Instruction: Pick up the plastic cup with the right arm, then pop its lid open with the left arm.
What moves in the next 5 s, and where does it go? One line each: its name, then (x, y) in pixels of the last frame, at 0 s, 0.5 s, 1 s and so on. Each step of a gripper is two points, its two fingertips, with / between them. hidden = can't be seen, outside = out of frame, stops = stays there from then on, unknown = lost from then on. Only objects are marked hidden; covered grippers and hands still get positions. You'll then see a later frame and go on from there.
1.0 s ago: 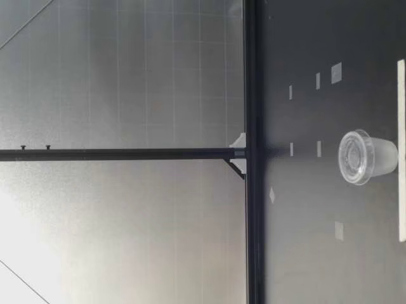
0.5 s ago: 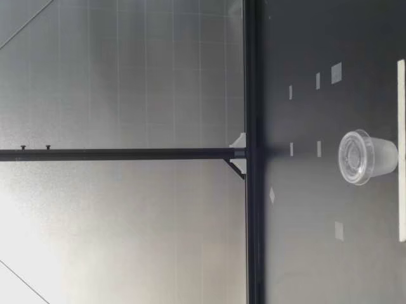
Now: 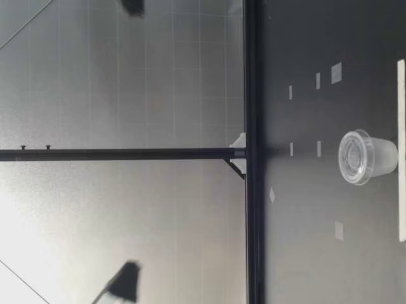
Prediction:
translucent plastic cup: (370, 157) (370, 157) (370, 157) (370, 157) (370, 157) (362, 157) (370, 156) (371, 156) (371, 157) (269, 133) (139, 116)
clear plastic lid: (355, 157) (355, 157) (355, 157) (355, 157) (355, 158) (351, 164) (368, 170) (369, 169) (368, 170) (260, 143) (123, 119)
right gripper: (138, 14)/(132, 14) (257, 75)/(245, 79) (334, 111)/(310, 109) (373, 135)/(343, 128) (388, 149)/(355, 137) (388, 158)/(360, 145) (400, 163)/(365, 151) (400, 153)/(364, 145) (398, 149)/(366, 143) (297, 129)/(277, 123) (167, 119)/(162, 113)
left gripper: (136, 263)/(129, 262) (247, 199)/(241, 197) (281, 189)/(274, 186) (310, 180)/(303, 177) (335, 173)/(329, 170) (358, 175)/(351, 172) (367, 177)/(360, 173) (367, 176)/(360, 172) (366, 175)/(359, 172) (227, 207)/(230, 204) (112, 236)/(137, 230)

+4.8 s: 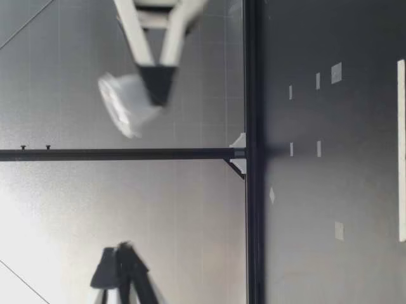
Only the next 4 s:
translucent plastic cup: (132, 103) (149, 135) (169, 160) (210, 149) (201, 134) (135, 126) (129, 125) (133, 126) (136, 127)
clear plastic lid: (117, 106) (133, 139) (152, 164) (170, 158) hidden hidden hidden hidden hidden
right gripper: (159, 105)/(155, 99) (178, 140)/(172, 132) (200, 168)/(191, 159) (243, 158)/(229, 151) (233, 142)/(223, 141) (164, 140)/(167, 143) (157, 139)/(163, 144) (160, 139)/(166, 144) (163, 139)/(169, 145)
left gripper: (109, 249)/(125, 244) (116, 218)/(154, 210) (119, 193)/(175, 185) (96, 197)/(155, 186) (106, 208)/(147, 192) (163, 211)/(172, 198) (184, 199)/(182, 191) (183, 200)/(181, 193) (182, 202)/(180, 194)

